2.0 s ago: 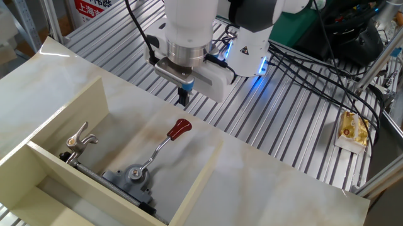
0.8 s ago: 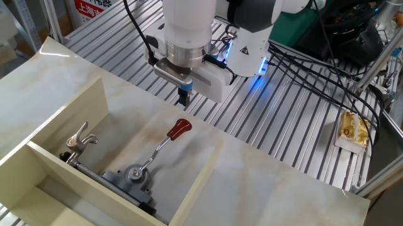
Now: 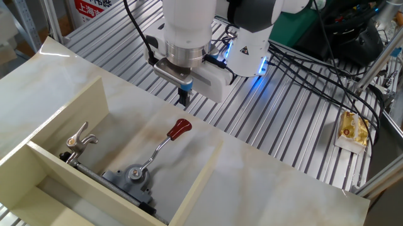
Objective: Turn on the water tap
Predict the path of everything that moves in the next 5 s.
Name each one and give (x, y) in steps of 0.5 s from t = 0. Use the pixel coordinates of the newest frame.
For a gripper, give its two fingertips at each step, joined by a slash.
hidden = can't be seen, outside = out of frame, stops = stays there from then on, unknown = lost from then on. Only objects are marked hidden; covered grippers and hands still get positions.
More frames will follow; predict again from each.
gripper: (185, 103)/(185, 103) (185, 103)/(185, 103) (184, 104)/(184, 104) (182, 109)/(182, 109) (176, 120)/(176, 120) (170, 126)/(170, 127) (166, 130)/(166, 130) (166, 130)/(166, 130) (164, 131)/(164, 131) (152, 142)/(152, 142) (132, 147)/(132, 147)

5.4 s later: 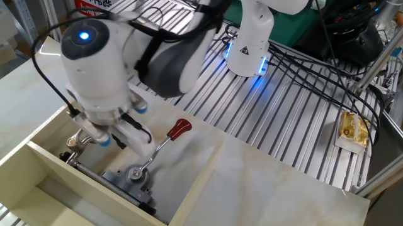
gripper: (123, 145)/(123, 145) (116, 141)/(116, 141) (108, 136)/(108, 136) (104, 132)/(104, 132) (98, 130)/(98, 130) (97, 126)/(97, 126) (91, 127)/(91, 127) (91, 127)/(91, 127) (87, 124)/(87, 124) stops

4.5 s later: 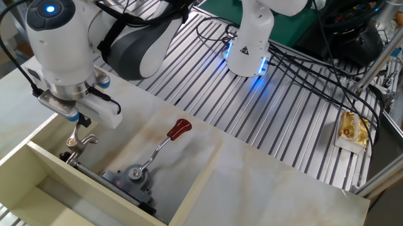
gripper: (87, 124)/(87, 124) (87, 124)/(87, 124) (86, 124)/(86, 124) (80, 123)/(80, 123) (76, 124)/(76, 124) (71, 126)/(71, 126) (71, 127)/(71, 127) (70, 128)/(70, 128) stops

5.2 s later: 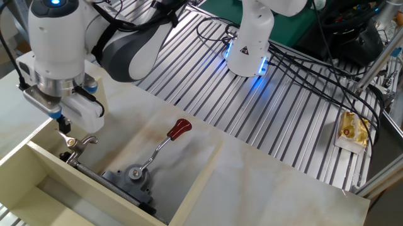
gripper: (67, 131)/(67, 131) (66, 133)/(66, 133) (66, 134)/(66, 134) (64, 134)/(64, 134) (63, 135)/(63, 135) (80, 129)/(80, 129) (93, 117)/(93, 117) (107, 113)/(107, 113) (112, 109)/(112, 109) (112, 109)/(112, 109) (132, 109)/(132, 109)

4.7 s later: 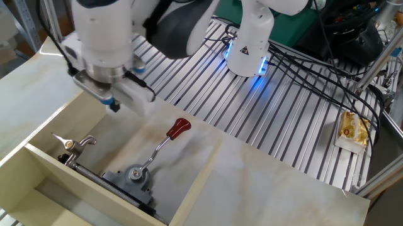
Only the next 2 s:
gripper: (114, 109)/(114, 109) (140, 109)/(140, 109) (170, 104)/(170, 104) (191, 98)/(191, 98) (190, 100)/(190, 100)

